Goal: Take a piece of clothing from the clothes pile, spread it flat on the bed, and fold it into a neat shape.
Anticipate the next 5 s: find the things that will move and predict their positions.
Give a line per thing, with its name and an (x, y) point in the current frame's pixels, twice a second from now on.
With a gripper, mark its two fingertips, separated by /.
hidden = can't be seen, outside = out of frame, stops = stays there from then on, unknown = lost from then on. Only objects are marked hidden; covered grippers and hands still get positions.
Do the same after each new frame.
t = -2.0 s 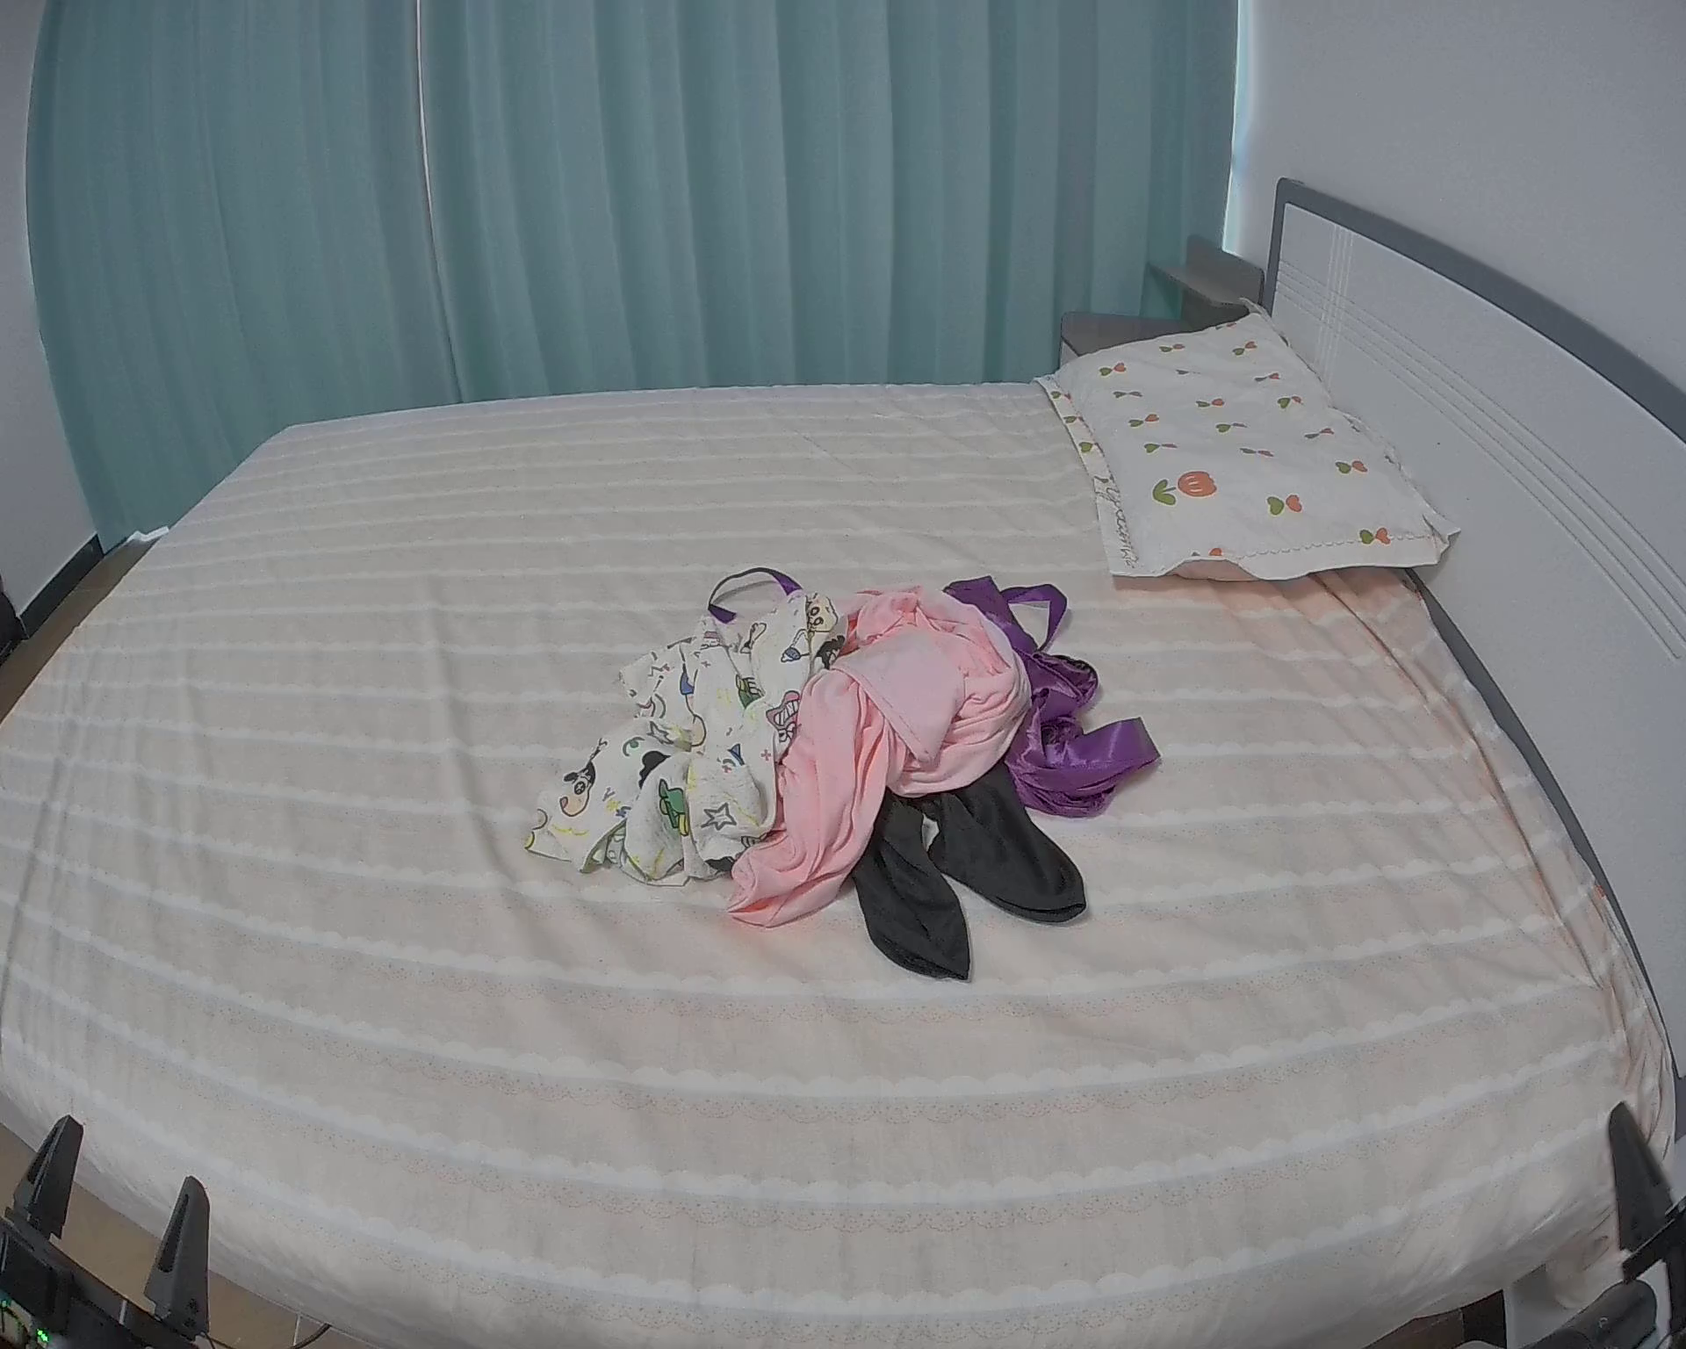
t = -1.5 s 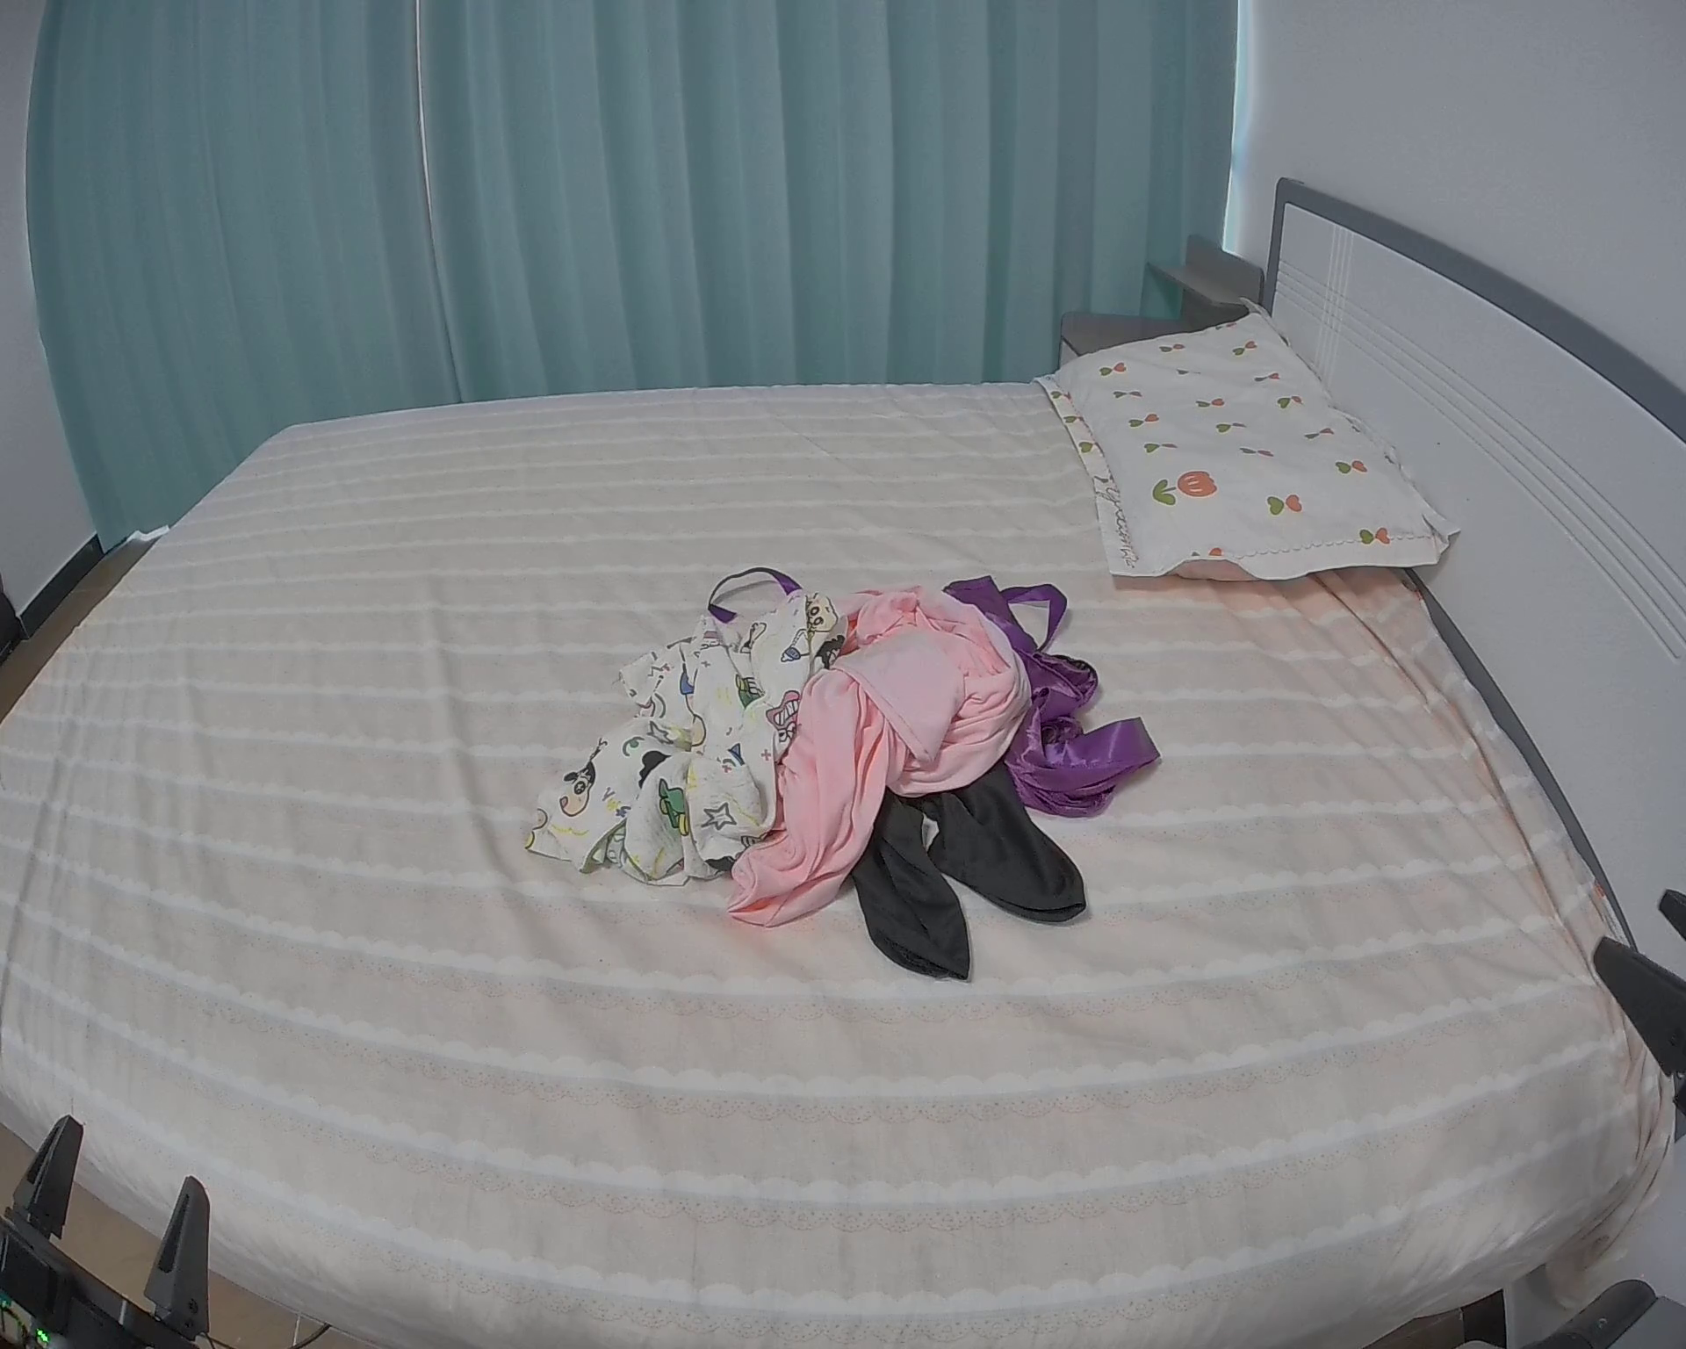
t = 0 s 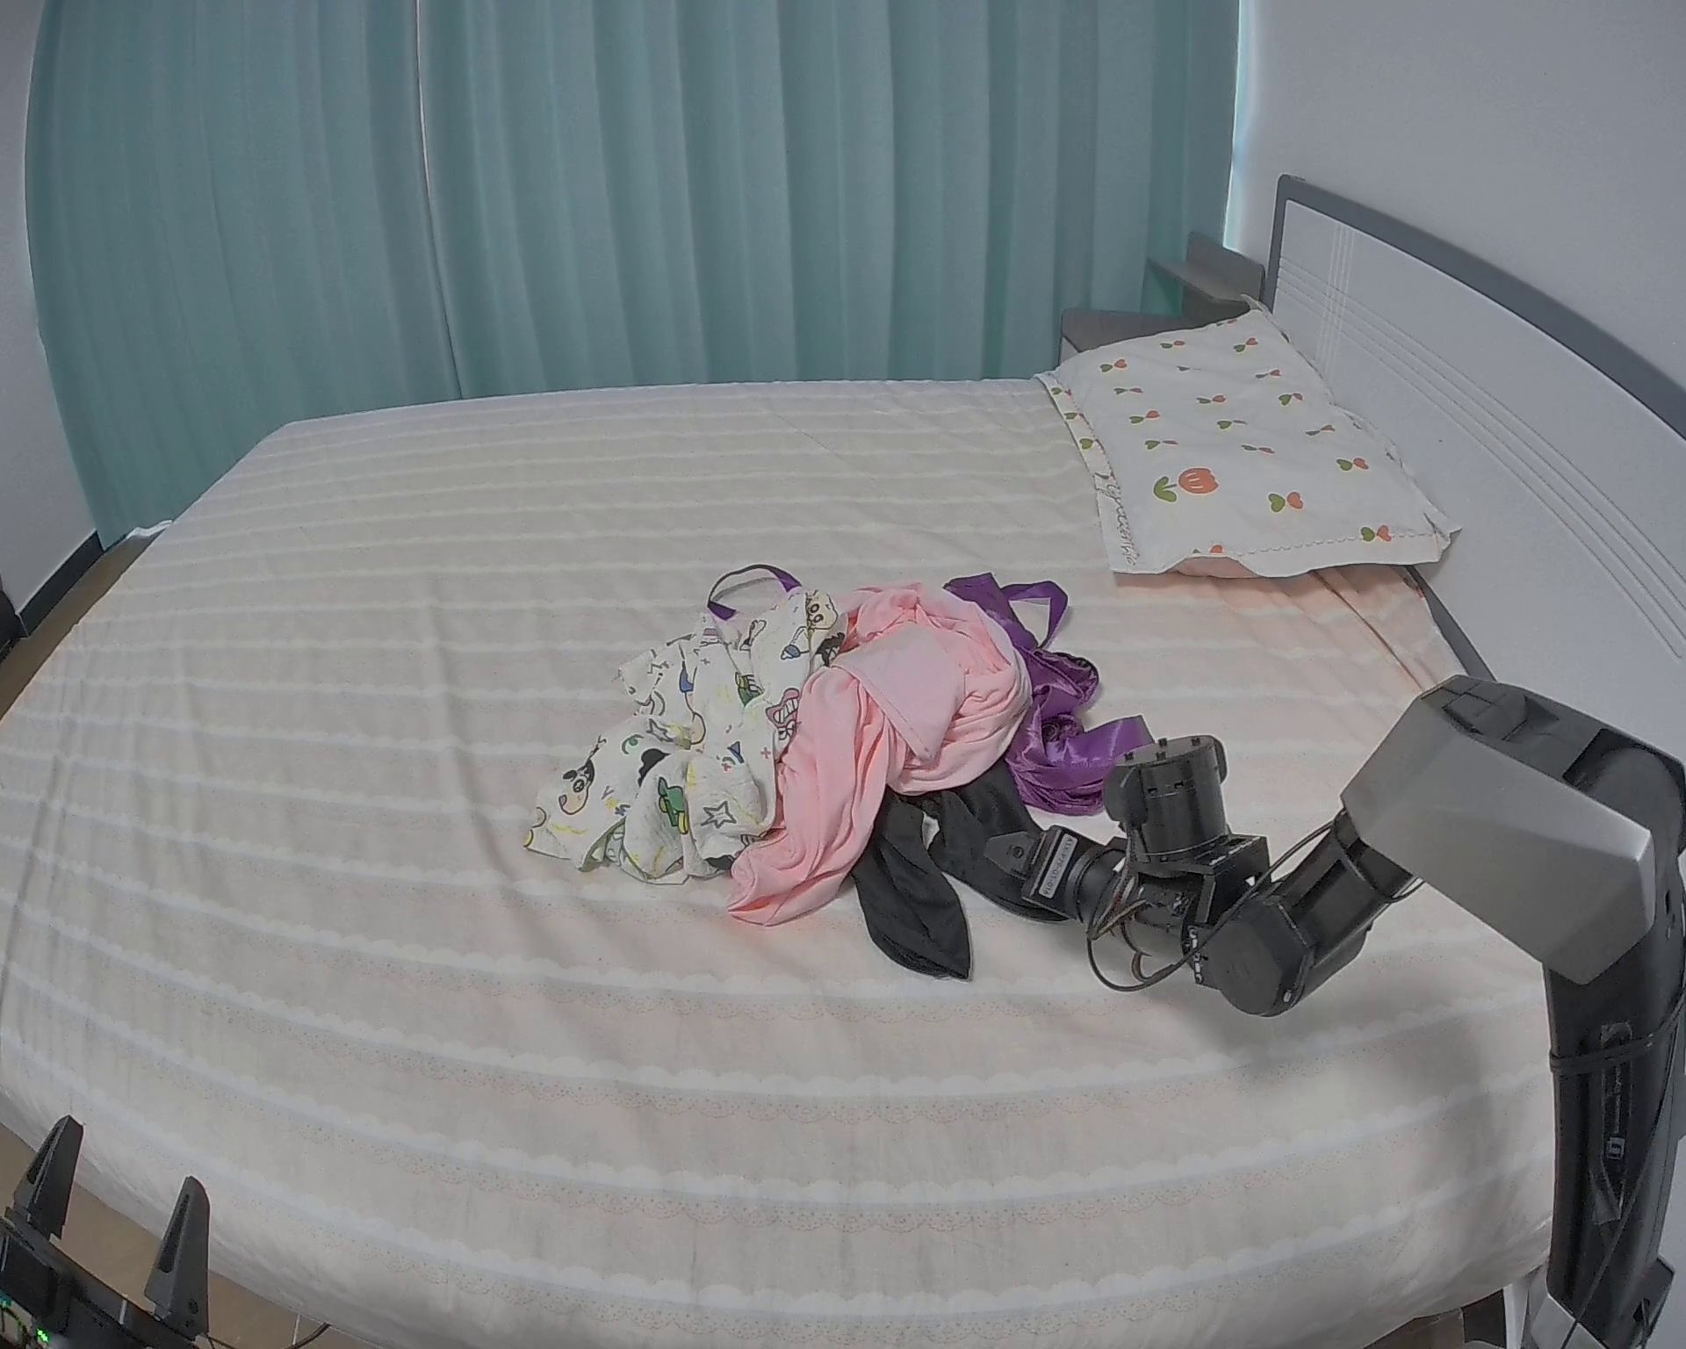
black T-shirt: (933, 817) (933, 817) (940, 825) (954, 833) (954, 846) stops
robot's left gripper: (76, 1122)/(194, 1183) (76, 1122)/(194, 1183) (76, 1122)/(194, 1183) (76, 1120)/(200, 1188) (22, 1018)/(132, 1116) (249, 1005)/(366, 1074) (495, 997)/(635, 1003) (744, 938)/(878, 913) (795, 915)/(914, 875) (843, 904)/(956, 863) (884, 908)/(904, 901)
robot's right gripper: (999, 840)/(1096, 886) (1006, 866)/(1030, 880) (1083, 912)/(1087, 917) (1108, 925)/(1110, 930) (1098, 963)/(1101, 968) (1095, 968)/(1098, 974) (1095, 971)/(1098, 976) (1095, 965)/(1098, 970) (1096, 969)/(1099, 974) (1097, 962)/(1100, 968) (1103, 947)/(1106, 952)

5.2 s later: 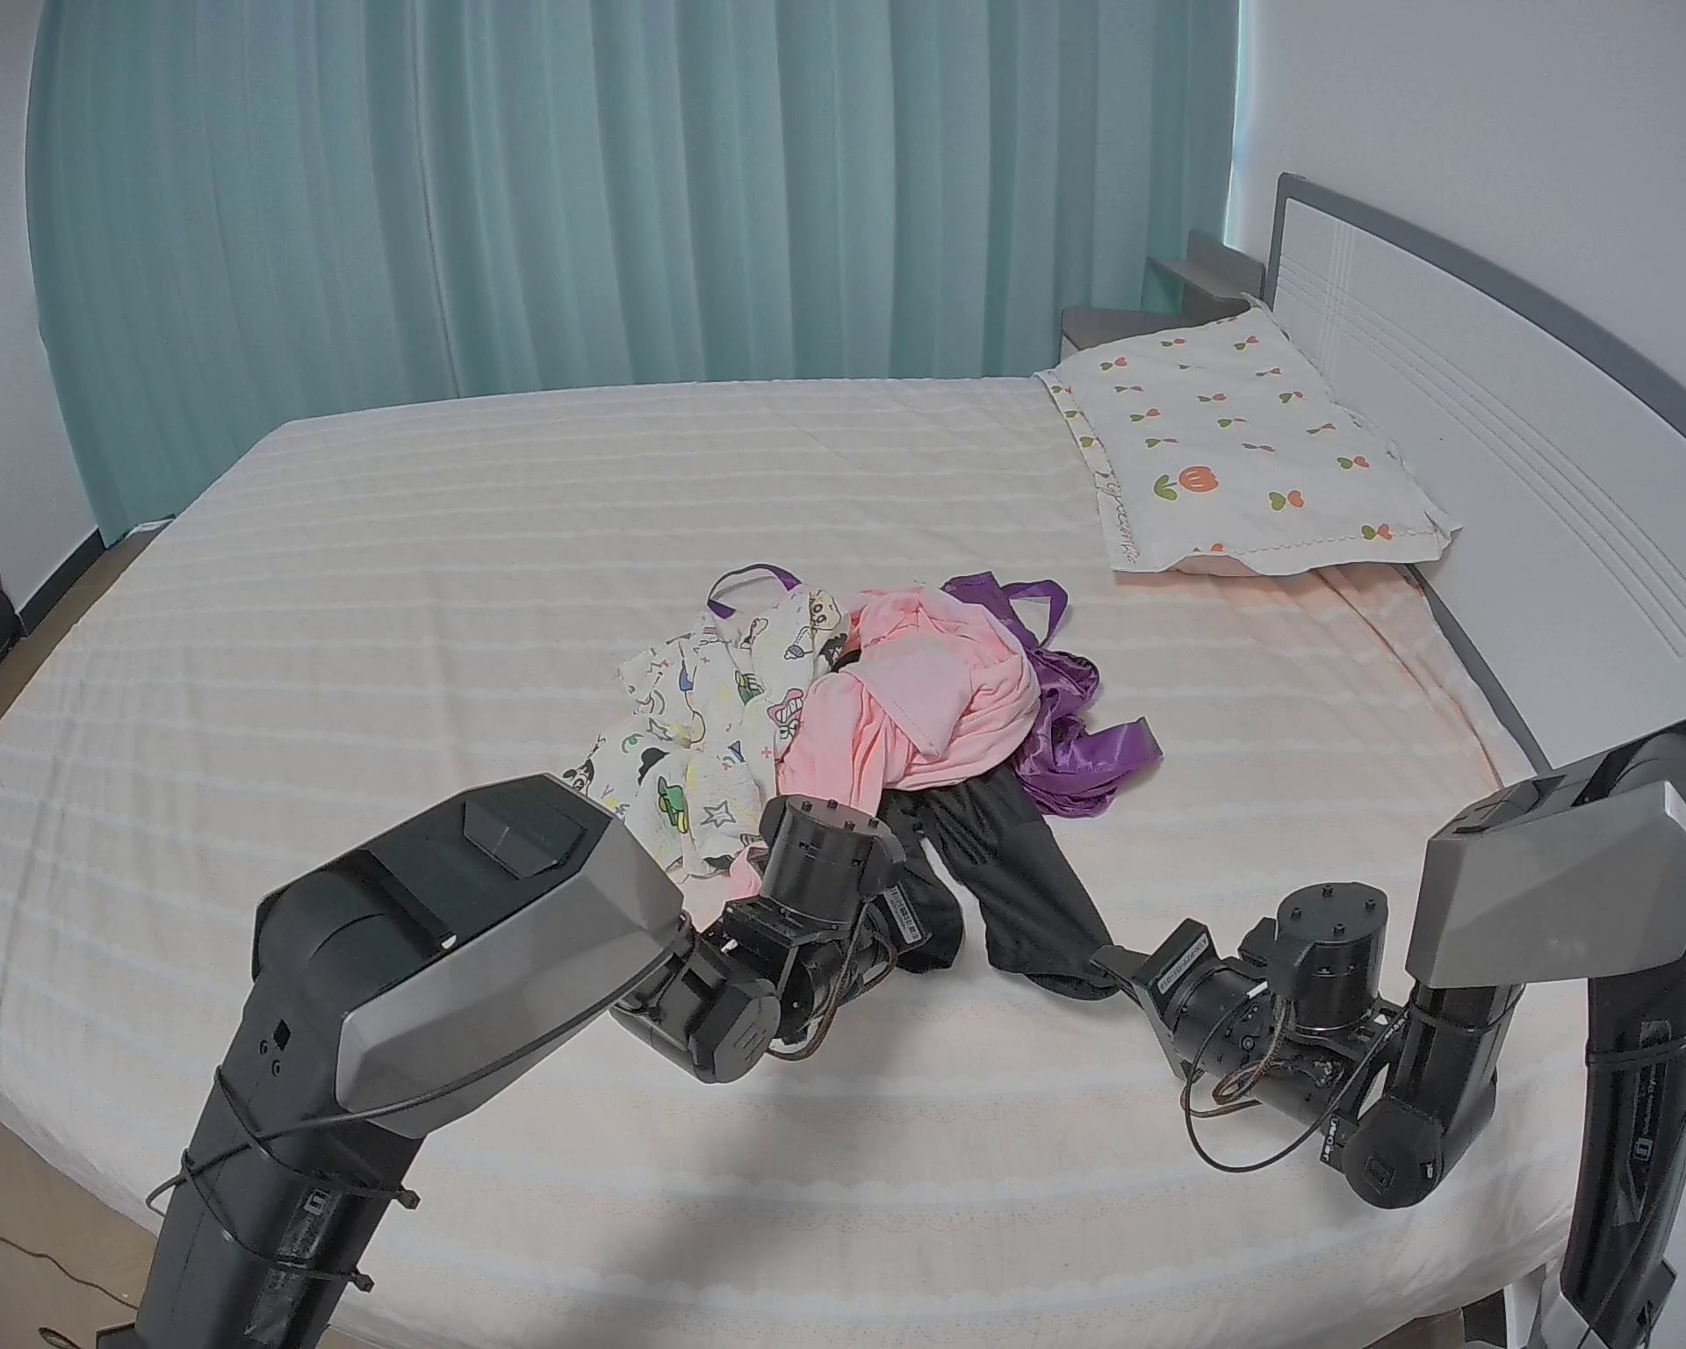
black T-shirt: (954, 846) (948, 833) (916, 863) (878, 933) (889, 945) (892, 918) (902, 913) (918, 916) (922, 939) (920, 956) (911, 970)
robot's left gripper: (877, 908)/(883, 905) (840, 866)/(848, 861) (709, 553)/(717, 544) (624, 755)/(632, 748) (660, 855)/(666, 849) (660, 896)/(667, 890) (638, 878)/(644, 872) (612, 868)/(619, 861) (594, 850)/(600, 844) (576, 845)/(582, 838) (568, 840)/(574, 834)
robot's right gripper: (1104, 949)/(1106, 954) (1112, 895)/(1115, 901) (1254, 585)/(1254, 592) (1185, 733)/(1186, 738) (1150, 798)/(1152, 803) (1140, 817)/(1142, 821) (1141, 817)/(1143, 822) (1139, 814)/(1141, 819) (1152, 798)/(1154, 803) stops

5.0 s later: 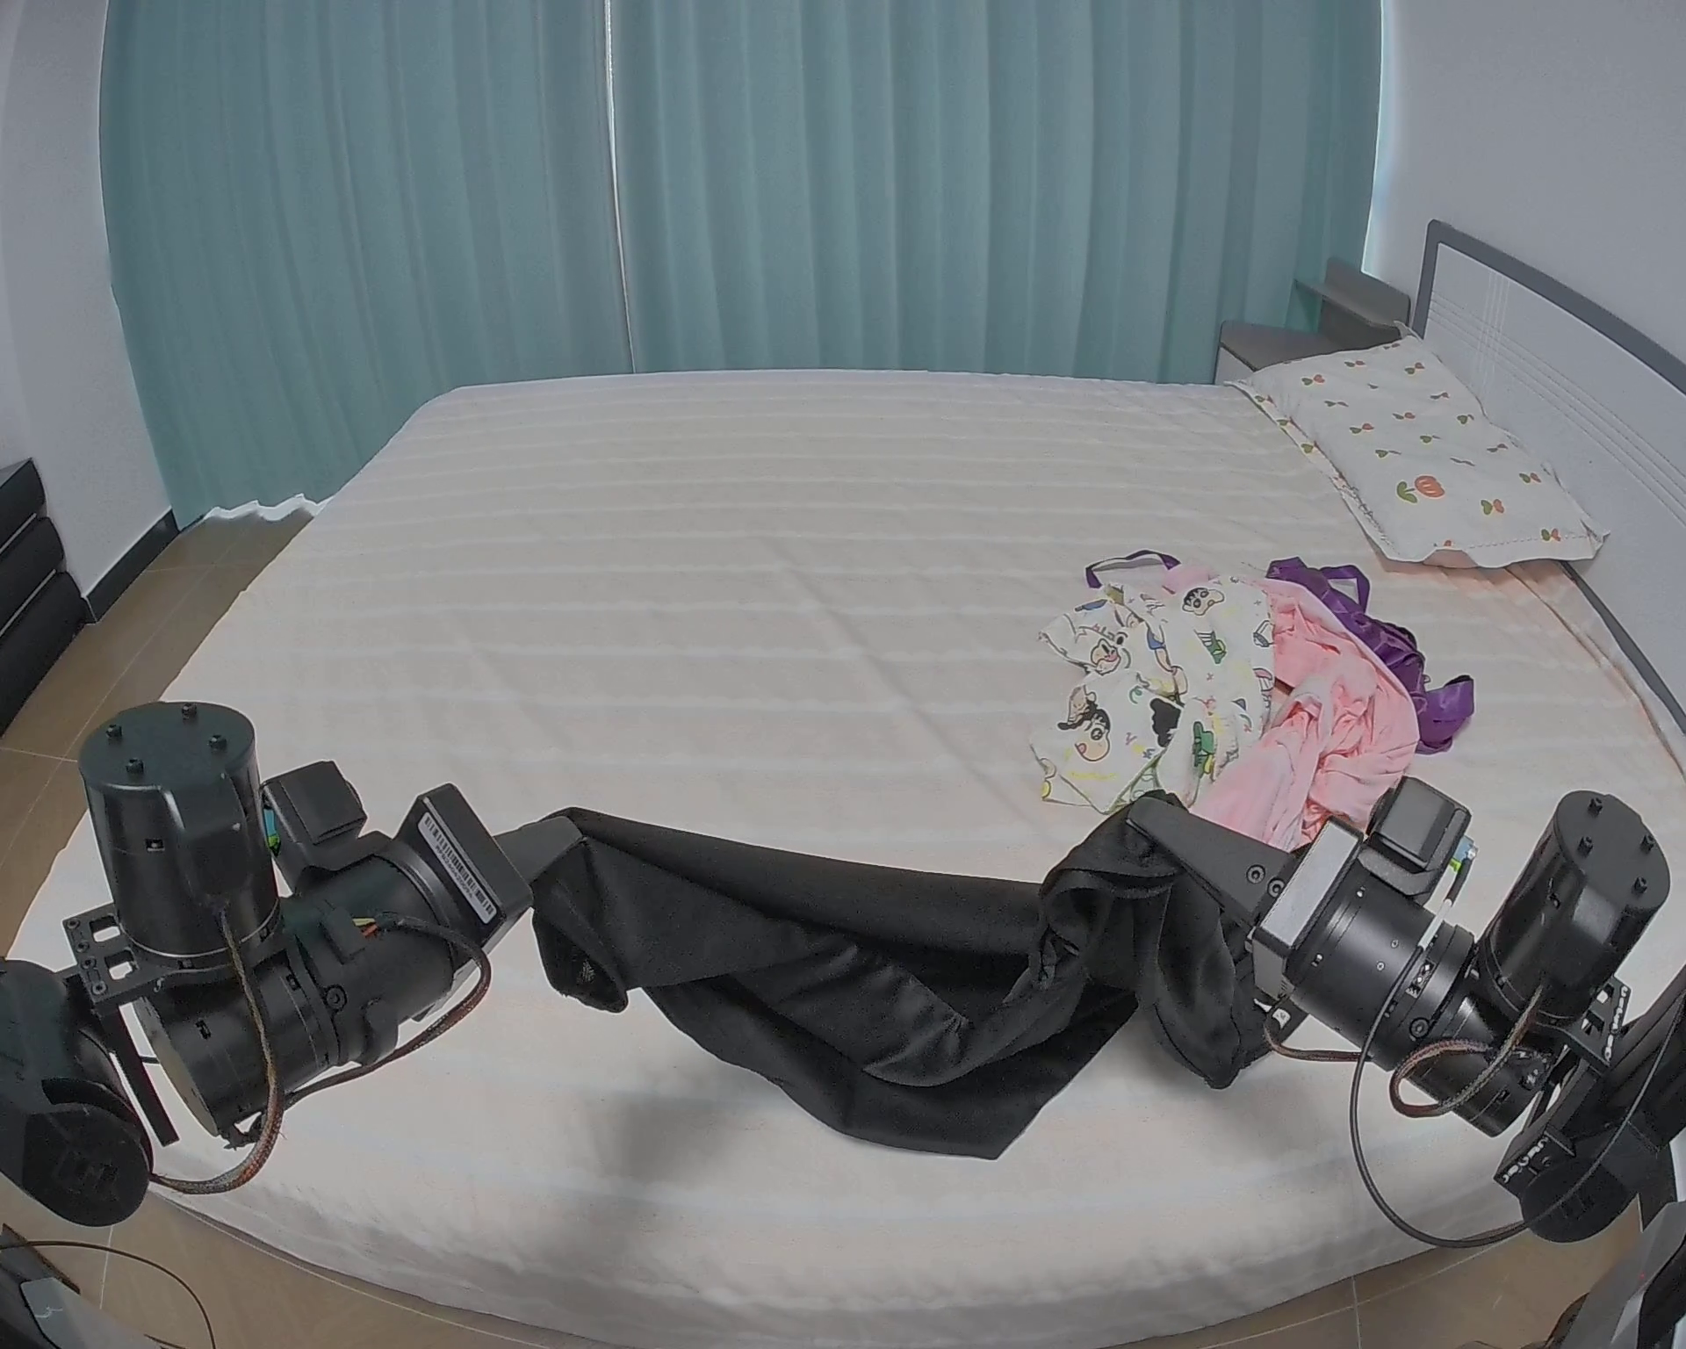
black T-shirt: (911, 970) (911, 977) (911, 980) (927, 938) (1033, 838) (1093, 711) (1037, 813) (982, 914) (944, 1009) (936, 1059) (931, 1061)
robot's left gripper: (568, 840)/(574, 834) (568, 846)/(575, 840) (575, 852)/(581, 845) (563, 816)/(569, 808) (470, 599)/(475, 587) (426, 393)/(431, 379) (562, 563)/(568, 554) (615, 625)/(621, 617) (636, 724)/(642, 717) (573, 790)/(644, 688) (537, 774)/(603, 673)
robot's right gripper: (1150, 804)/(1152, 809) (1155, 798)/(1156, 803) (1160, 798)/(1161, 802) (1275, 704)/(1274, 709) (1621, 263)/(1614, 274) outside (1267, 159)/(1269, 167) (1197, 340)/(1200, 346) (1157, 461)/(1161, 466) (1139, 524)/(1205, 600) (1116, 736)/(1202, 781)

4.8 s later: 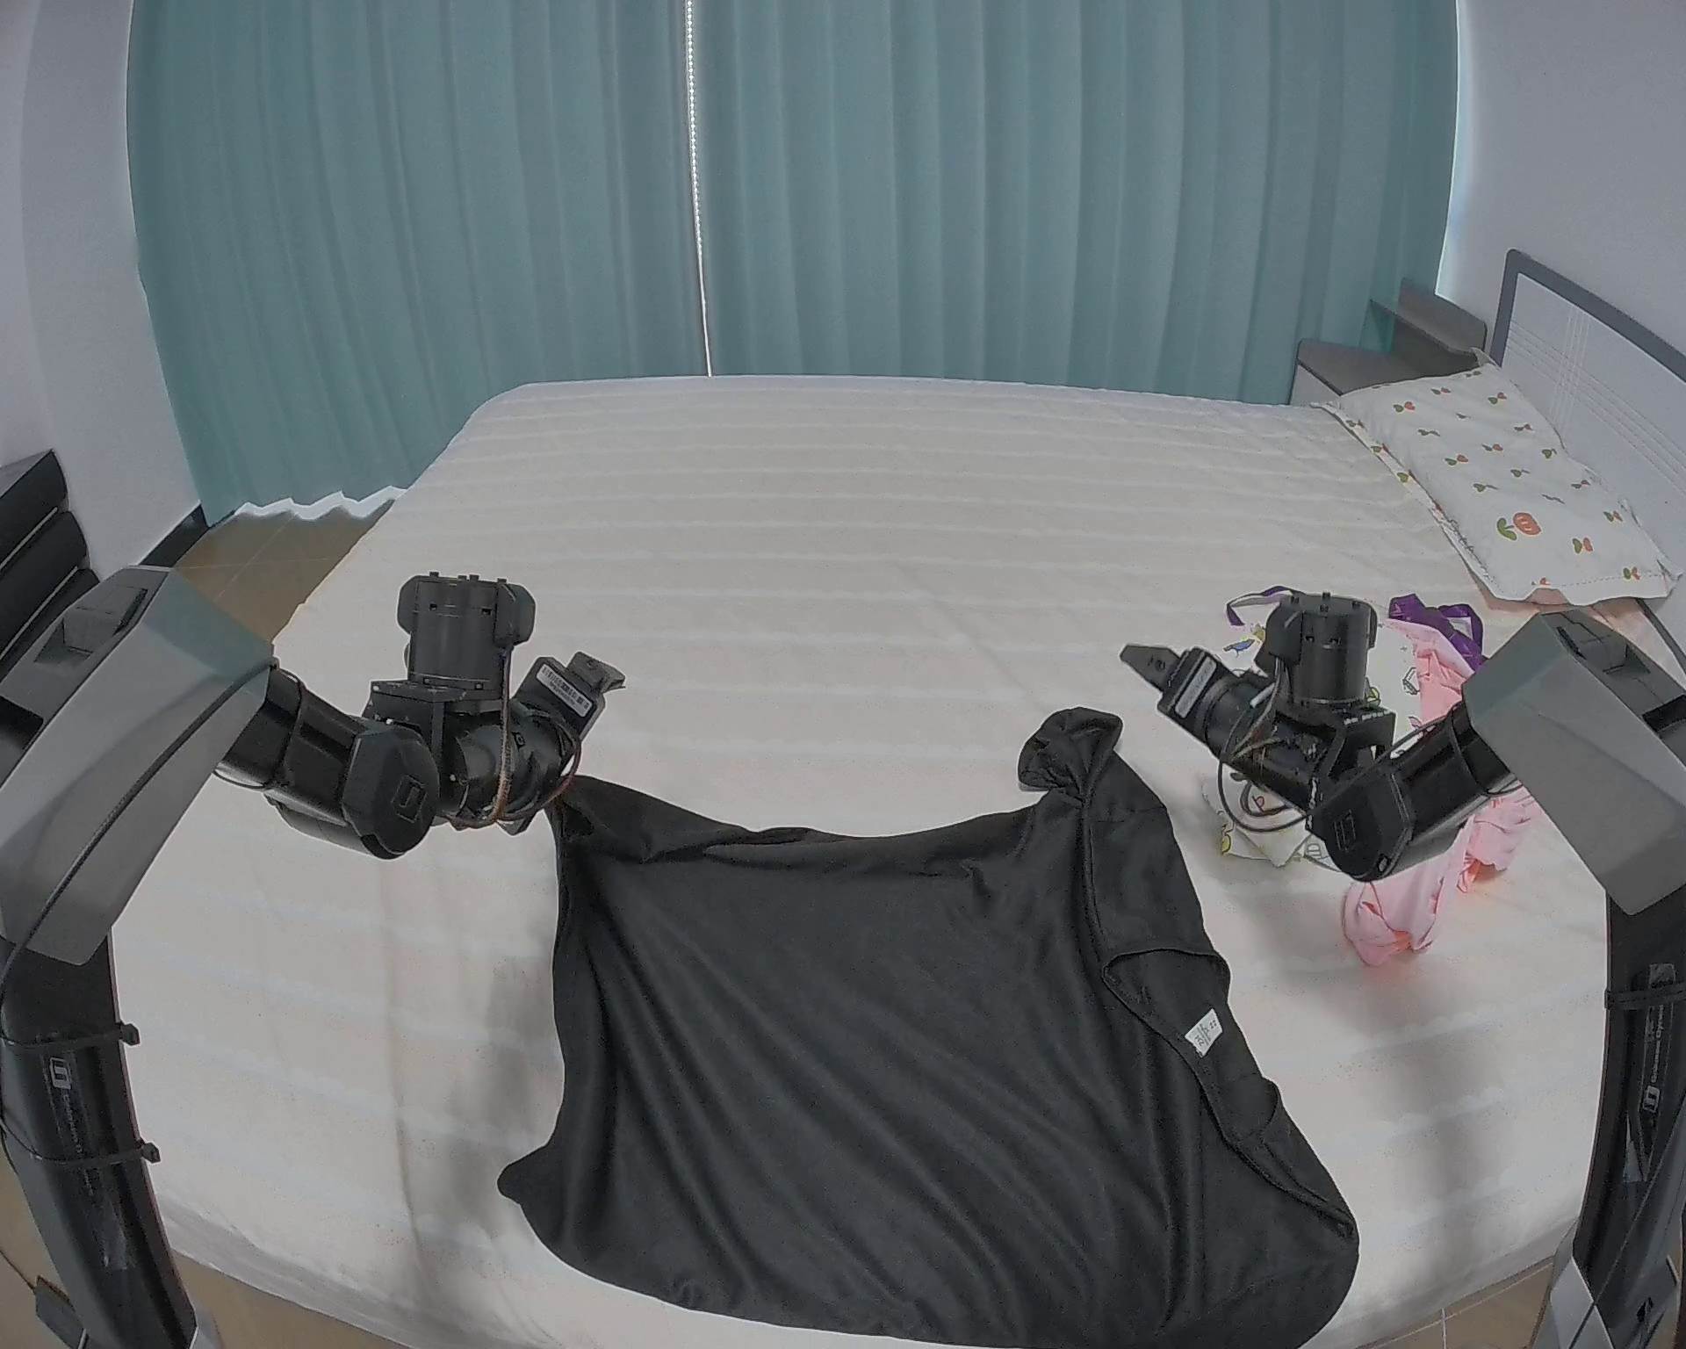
robot's left gripper: (547, 785)/(614, 683) (523, 778)/(586, 677) (492, 883)/(550, 768) (486, 872)/(540, 751) (487, 881)/(541, 762) (498, 904)/(553, 787) (498, 906)/(552, 790) (496, 905)/(550, 789) (493, 902)/(547, 786) (492, 909)/(544, 795) (496, 925)/(546, 811)
robot's right gripper: (1134, 648)/(1211, 709) (1093, 807)/(1188, 839) (1098, 880)/(1205, 885) (1109, 913)/(1168, 911) (1184, 875)/(1190, 876) (1172, 837)/(1261, 860) (1115, 883)/(1220, 892) (1105, 910)/(1214, 927) (1129, 883)/(1186, 905) (1195, 892)/(1200, 894) (1222, 841)/(1284, 887)

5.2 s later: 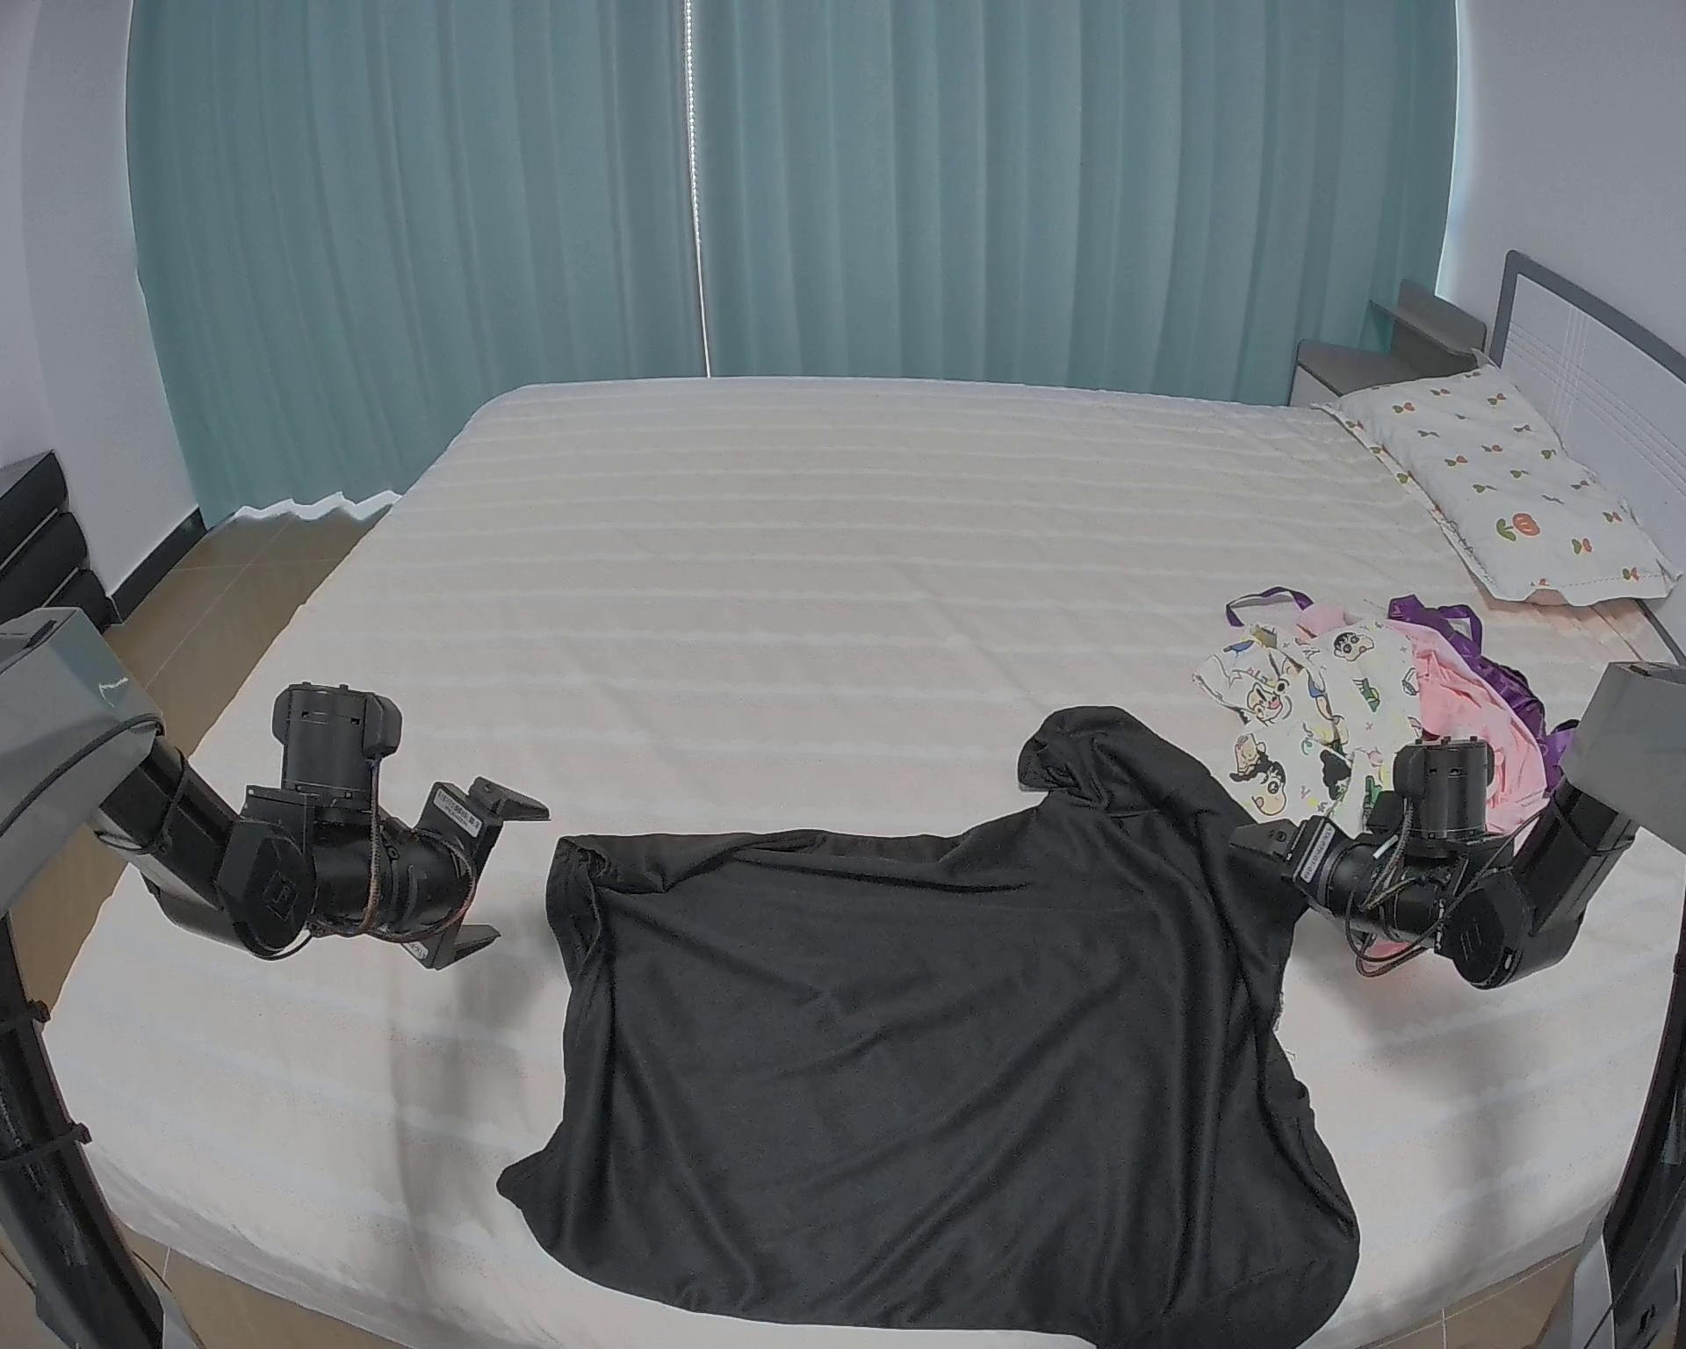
black T-shirt: (954, 1051) (957, 1051) (960, 1051) (962, 1051) (958, 1043) (938, 1021) (922, 1006) (924, 997) (926, 987) (927, 977) (927, 967)
robot's left gripper: (495, 928)/(544, 815) (495, 927)/(542, 814) (522, 865)/(570, 755) (562, 862)/(628, 770) (597, 824)/(602, 819) (521, 779)/(525, 774) (476, 795)/(504, 756) (460, 851)/(519, 761) (447, 1006)/(506, 905) (501, 1096)/(568, 995) (521, 1063)/(558, 1008)
robot's right gripper: (1239, 832)/(1308, 891) (1292, 823)/(1346, 894) (1283, 857)/(1338, 931) (1264, 878)/(1318, 949) (1260, 887)/(1315, 959) (1262, 875)/(1316, 946) (1257, 874)/(1310, 947) (1258, 885)/(1310, 958) (1261, 893)/(1314, 966) (1258, 898)/(1311, 971) (1252, 904)/(1306, 976)

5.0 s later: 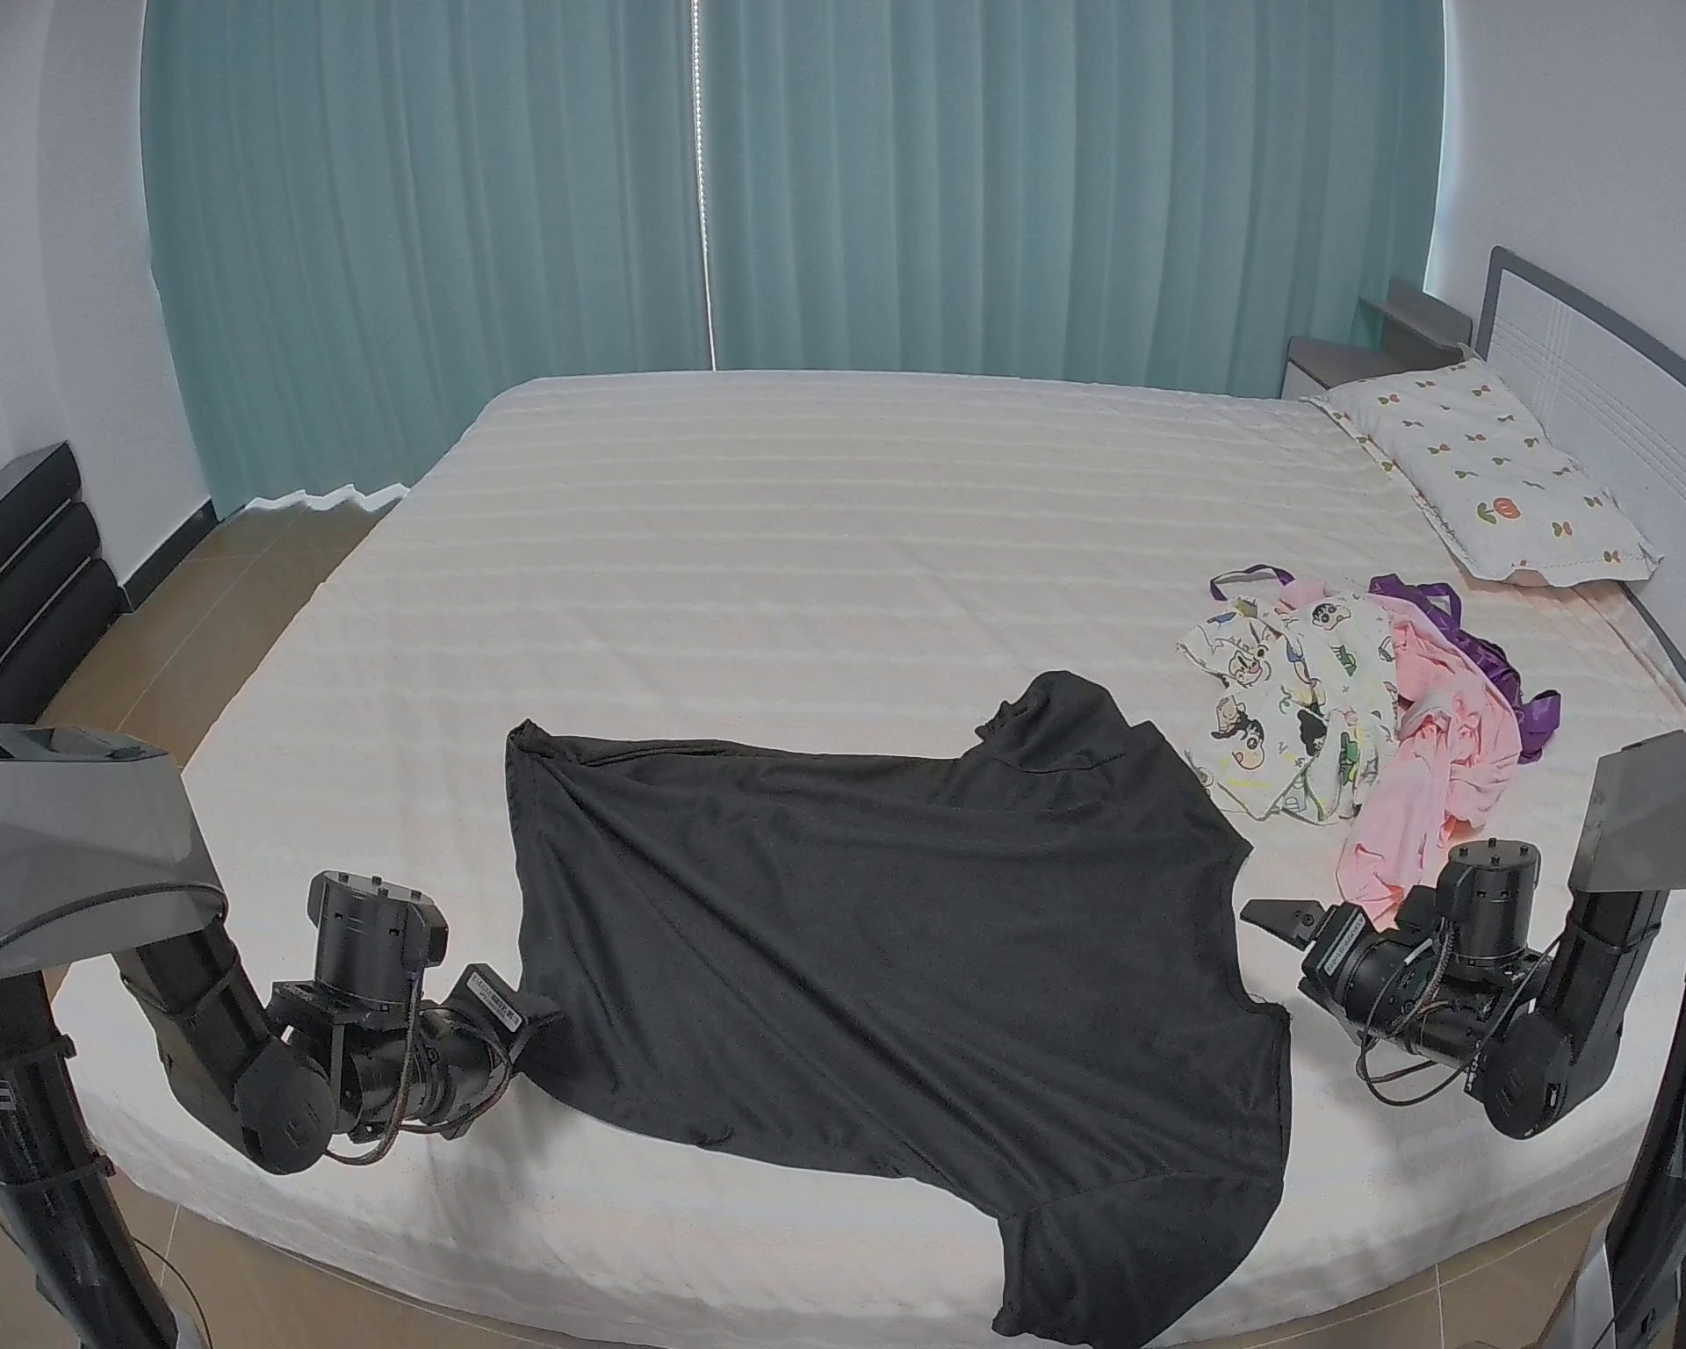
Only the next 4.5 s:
black T-shirt: (927, 967) (904, 968) (892, 972) (892, 972) (896, 974) (908, 983) (912, 994) (904, 999) (904, 999) (918, 999)
robot's left gripper: (521, 1063)/(558, 1008) (468, 1096)/(474, 1092) (447, 1129)/(454, 1126) (466, 1141)/(472, 1137) (475, 1145)/(481, 1141) (471, 1177)/(477, 1174) (468, 1194)/(475, 1191) (437, 1209)/(525, 1170) (410, 1106)/(497, 1029) (403, 1057)/(479, 968)
robot's right gripper: (1252, 904)/(1306, 976) (1226, 946)/(1284, 1013) (1192, 992)/(1259, 1047) (1233, 1001)/(1303, 1046) (1261, 1052)/(1265, 1055) (1326, 1044)/(1330, 1046) (1346, 1054)/(1350, 1055) (1296, 1042)/(1371, 1068) (1307, 988)/(1378, 1025) (1305, 982)/(1376, 1020)

